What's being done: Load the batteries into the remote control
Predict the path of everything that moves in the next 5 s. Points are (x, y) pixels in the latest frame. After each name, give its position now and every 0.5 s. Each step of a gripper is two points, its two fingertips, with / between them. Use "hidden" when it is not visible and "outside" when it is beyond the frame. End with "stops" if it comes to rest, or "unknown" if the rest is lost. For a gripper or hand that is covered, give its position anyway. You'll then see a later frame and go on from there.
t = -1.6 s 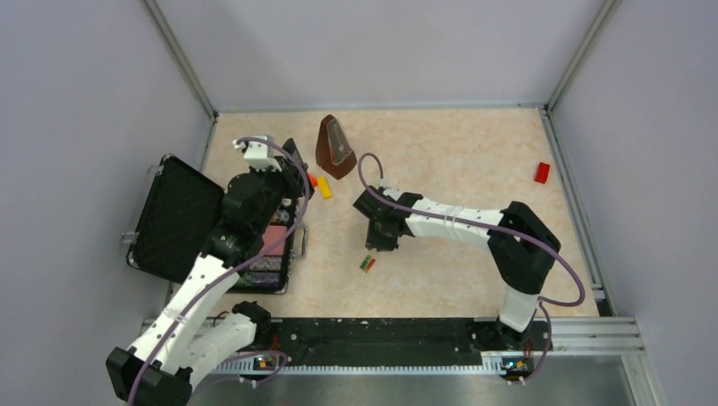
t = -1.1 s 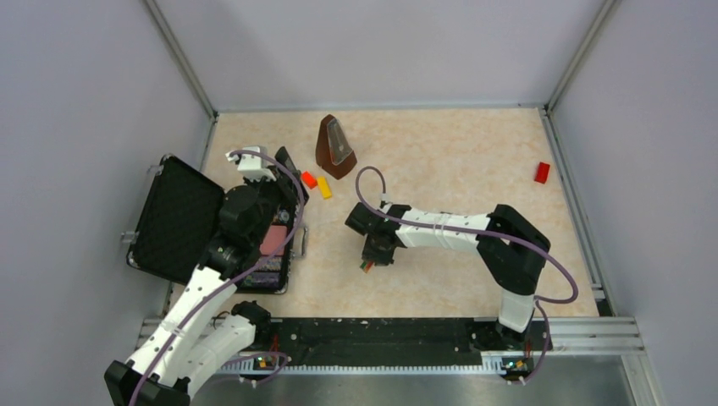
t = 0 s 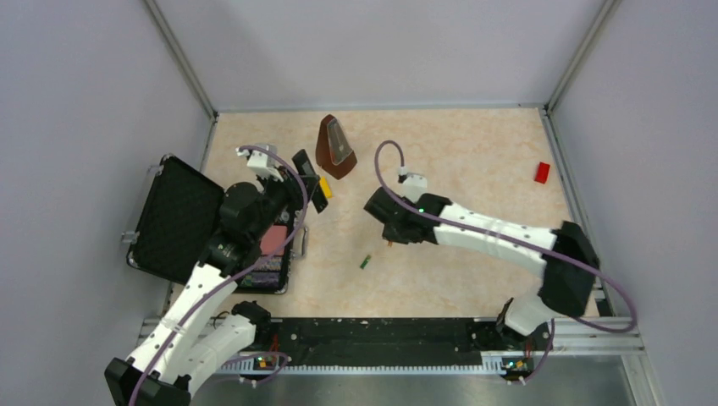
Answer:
black remote control: (311, 181) (340, 172) (369, 162) (383, 158) (382, 159) (380, 160) (378, 160) (377, 154) (368, 146) (364, 146) (363, 147)
orange battery: (390, 240) (390, 217) (390, 193) (389, 182) (389, 183) hidden hidden (385, 172) (380, 167) stops
robot's left gripper: (313, 176)/(317, 176) (371, 163)/(373, 163) (393, 154)/(392, 152) (392, 151)/(392, 150) (392, 153)/(392, 151) (391, 155)/(391, 154) (389, 153)/(389, 151) (386, 149)/(387, 148) (378, 138)/(378, 137) (373, 138)/(373, 137) (371, 140)/(371, 138)
robot's right gripper: (393, 231)/(393, 232) (403, 150)/(404, 150) (386, 162)/(386, 162) (387, 168)/(388, 167) (386, 171)/(386, 170) (384, 175)/(386, 174) (380, 177)/(389, 171) (382, 167)/(417, 158) (378, 161)/(403, 173) (366, 148)/(383, 165) (363, 152)/(375, 164)

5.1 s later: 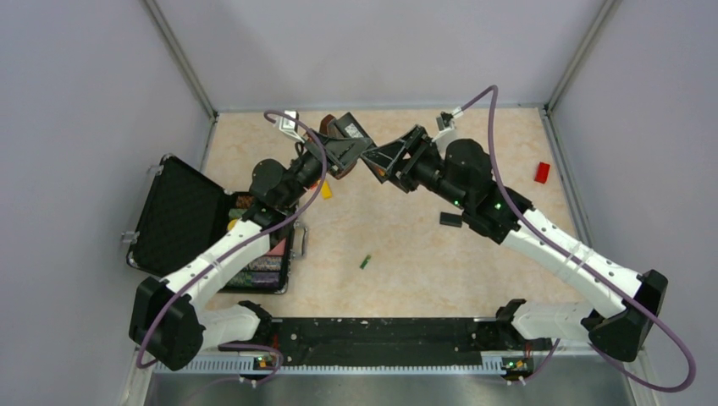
black remote control: (362, 147) (360, 147) (358, 146) (358, 146) (345, 155) (317, 174) (293, 191) (286, 194) (283, 196) (297, 197) (329, 195)
orange battery: (377, 168) (375, 168) (374, 168) (374, 167) (361, 175) (332, 193) (307, 208) (301, 209) (297, 210) (309, 214) (335, 213)
green battery: (365, 261) (365, 261) (365, 261) (365, 261) (365, 261) (365, 261) (365, 261) (365, 261) (364, 260) (361, 247) (365, 226)
robot's left gripper: (370, 140)/(371, 138) (368, 140)/(368, 139) (366, 139)/(366, 137) (365, 137)/(365, 136) (356, 142)/(357, 140) (316, 168)/(319, 167) (293, 189)/(297, 188) (284, 191)/(288, 188) (281, 191)/(285, 189) (299, 194)/(302, 192) (339, 188)/(342, 188)
robot's right gripper: (364, 153)/(374, 164) (364, 153)/(371, 161) (365, 153)/(369, 159) (366, 154)/(369, 159) (373, 147)/(384, 162) (383, 206)/(397, 214) (369, 254)/(377, 258) (362, 261)/(367, 263) (363, 266)/(365, 266) (358, 245)/(359, 245) (364, 230)/(364, 230)

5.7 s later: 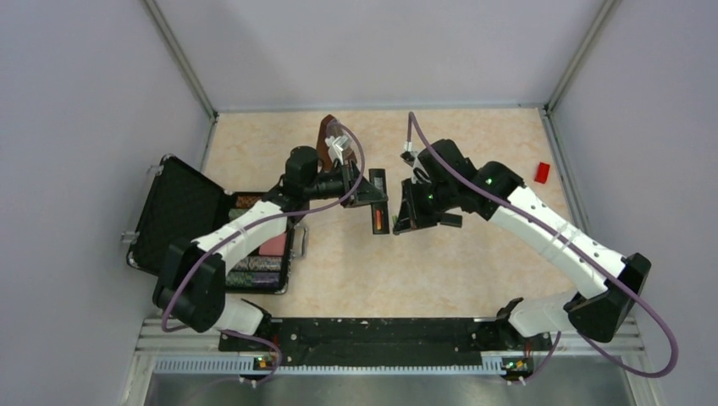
black remote control: (379, 202) (383, 207) (386, 211) (385, 213) (385, 214) (385, 210) (386, 204) (386, 199) (386, 190) stops
orange battery: (378, 220) (382, 225) (385, 229) (384, 231) (383, 232) (384, 227) (385, 220) (386, 213) (386, 204) stops
green battery: (396, 223) (395, 228) (392, 233) (388, 232) (387, 232) (388, 227) (389, 220) (390, 213) (390, 204) stops
robot's left gripper: (386, 199)/(387, 198) (393, 207)/(395, 206) (393, 208)/(395, 207) (393, 210)/(394, 209) (392, 211)/(394, 210) (390, 215)/(392, 214) (388, 213)/(390, 211) (392, 196)/(393, 194) (394, 186)/(394, 183) stops
robot's right gripper: (397, 229)/(397, 229) (395, 245)/(395, 245) (394, 246)/(395, 246) (390, 243)/(390, 243) (390, 241)/(391, 241) (387, 239)/(390, 239) (381, 230)/(399, 234) (384, 220)/(401, 221) (384, 214)/(393, 213) (388, 209)/(392, 209) (390, 210)/(391, 210)

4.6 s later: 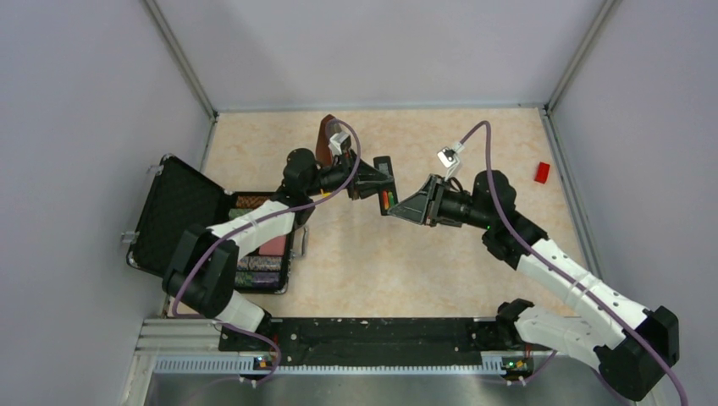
robot's left gripper: (394, 182)/(394, 179) (394, 182)/(395, 179) (393, 181)/(394, 178) (393, 179)/(394, 178) (392, 179)/(393, 178) (389, 179)/(390, 178) (389, 176)/(390, 174) (387, 170)/(388, 168) (380, 170)/(382, 164) (376, 177)/(379, 173) (381, 179)/(382, 178)
robot's right gripper: (389, 209)/(392, 209) (389, 210)/(391, 210) (385, 212)/(386, 214) (385, 214)/(386, 218) (386, 212)/(387, 227) (390, 208)/(394, 221) (386, 197)/(396, 198) (376, 193)/(378, 194) (373, 195)/(373, 196) (375, 207)/(375, 207) (376, 211)/(376, 211)

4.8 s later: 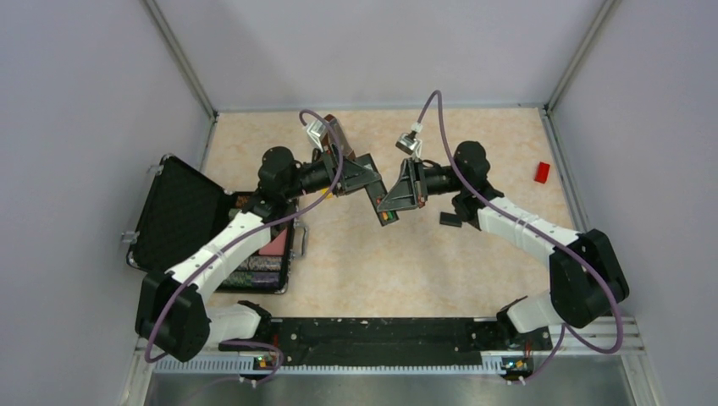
black remote control: (377, 190) (380, 192) (361, 194) (338, 195) (333, 190) (328, 189) (335, 192) (349, 197) (367, 202) (383, 204) (383, 199)
orange battery: (384, 212) (386, 215) (368, 212) (345, 209) (339, 204) (335, 203) (341, 207) (354, 213) (371, 219) (387, 221) hidden
green battery: (388, 210) (391, 213) (372, 211) (349, 208) (343, 203) (339, 202) (346, 206) (359, 212) (376, 217) (392, 220) hidden
black battery cover: (451, 220) (451, 220) (451, 220) (451, 220) (451, 220) (451, 220) (440, 218) (424, 216) (410, 219) (400, 222) (395, 218)
robot's left gripper: (380, 178)/(381, 176) (384, 181)/(385, 180) (355, 175)/(358, 173) (336, 182)/(340, 181) (331, 177)/(335, 176) (326, 177)/(330, 176) (325, 179)/(329, 177) (340, 183)/(343, 181) (373, 201)/(376, 199) (385, 192)/(388, 191) (385, 187)/(388, 186)
robot's right gripper: (375, 209)/(375, 209) (375, 210)/(375, 213) (401, 176)/(409, 184) (442, 186)/(454, 212) (448, 206)/(454, 229) (445, 210)/(449, 226) (444, 214)/(447, 224) (430, 210)/(441, 215) (399, 236)/(408, 231) (397, 227)/(406, 220) (394, 226)/(403, 219)

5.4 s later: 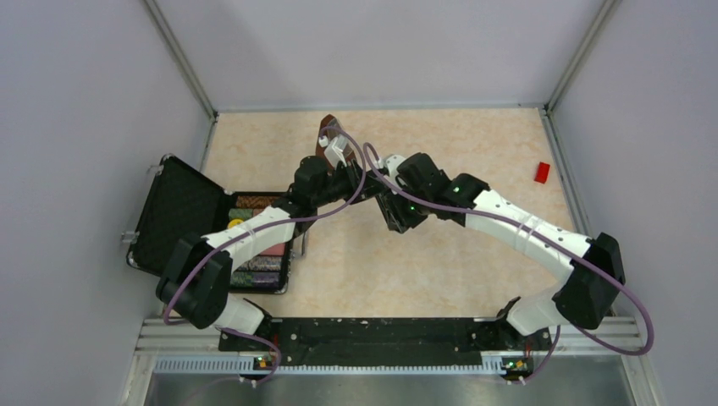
black remote control: (383, 200) (383, 201) (383, 202) (380, 202) (377, 203) (373, 206) (368, 209) (365, 202) (364, 196) (364, 191) (359, 194)
orange battery: hidden hidden hidden hidden (380, 220) (377, 222) (374, 224) (373, 217) (372, 210) stops
green battery: hidden hidden hidden hidden (385, 218) (382, 221) (378, 223) (377, 215) (376, 208) (376, 201) (371, 205)
black battery cover: (392, 216) (391, 217) (389, 218) (412, 227) (447, 242) (454, 246) (455, 246) (450, 241) (438, 236) (427, 231) (433, 238)
robot's left gripper: (386, 188)/(388, 187) (386, 189)/(389, 188) (384, 191)/(387, 190) (382, 190)/(385, 188) (378, 193)/(380, 191) (370, 198)/(373, 196) (367, 200)/(370, 198) (362, 188)/(365, 186) (367, 180)/(369, 179) (361, 175)/(364, 174) (353, 181)/(356, 180)
robot's right gripper: (391, 225)/(400, 218) (390, 224)/(399, 217) (389, 226)/(398, 220) (385, 223)/(400, 214) (389, 212)/(410, 205) (447, 229)/(464, 231) (461, 237)/(469, 237) (463, 238)/(463, 238) (424, 212)/(424, 212) (434, 229)/(434, 229) (439, 219)/(451, 226)

